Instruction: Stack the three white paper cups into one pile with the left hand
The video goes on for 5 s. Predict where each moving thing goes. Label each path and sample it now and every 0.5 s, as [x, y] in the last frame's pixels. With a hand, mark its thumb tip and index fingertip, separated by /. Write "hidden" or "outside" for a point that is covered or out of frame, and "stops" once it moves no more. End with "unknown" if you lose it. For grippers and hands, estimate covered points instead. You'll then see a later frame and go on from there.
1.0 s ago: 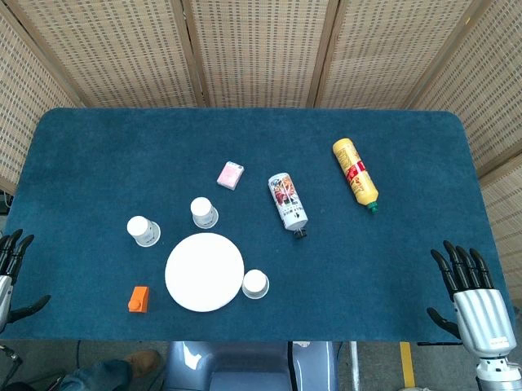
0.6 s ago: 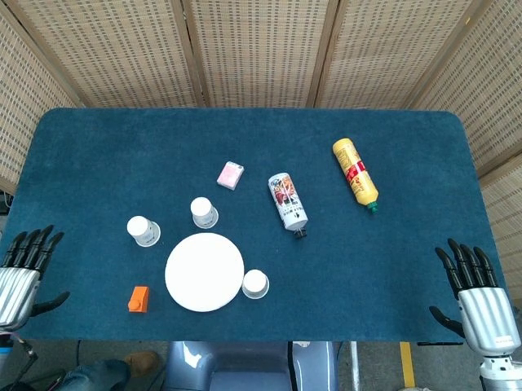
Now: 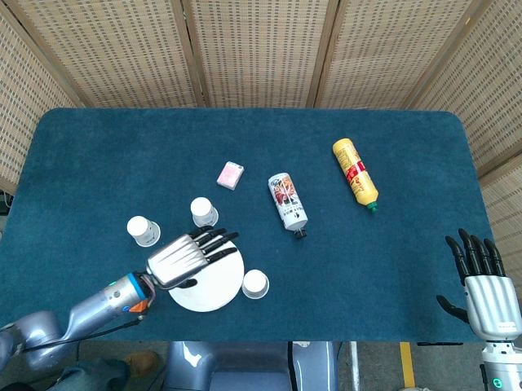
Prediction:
white paper cup: [255, 284] [255, 284] [255, 284] [259, 282] [248, 230] [201, 191] [201, 198] [203, 203] [203, 209] stops
left robot hand: [197, 282]/[237, 249] [249, 286]/[281, 268] [248, 288]/[279, 271] [250, 286]/[280, 270] [233, 239]/[259, 212] [188, 201]/[203, 173] [190, 207]/[203, 180] [193, 212]/[205, 185] [189, 217]/[209, 173] [160, 232]/[183, 184] [130, 243]/[148, 203]
right robot hand: [438, 296]/[447, 237] [445, 291]/[458, 231] [445, 291]/[457, 231] [444, 291]/[457, 232] [440, 292]/[451, 233] [437, 293]/[447, 234] [439, 293]/[448, 234] [441, 293]/[451, 233] [441, 293]/[451, 233] [438, 295]/[446, 236] [433, 296]/[440, 237]

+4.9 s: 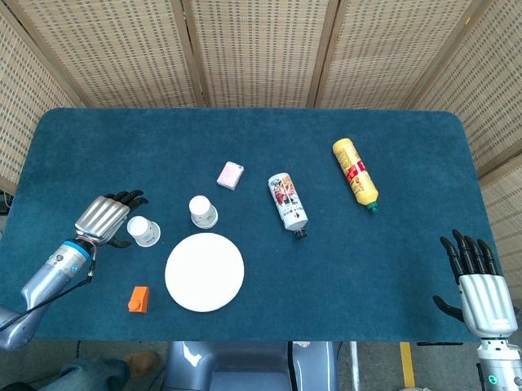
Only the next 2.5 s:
white paper cup: [144, 231] [144, 231] [144, 227] [159, 209] [184, 197] [197, 199]
left robot hand: [130, 244]/[148, 201] [133, 242]/[146, 208] [135, 238]/[146, 211] [151, 221]/[159, 196] [177, 206]/[183, 182] [191, 206]/[196, 183]

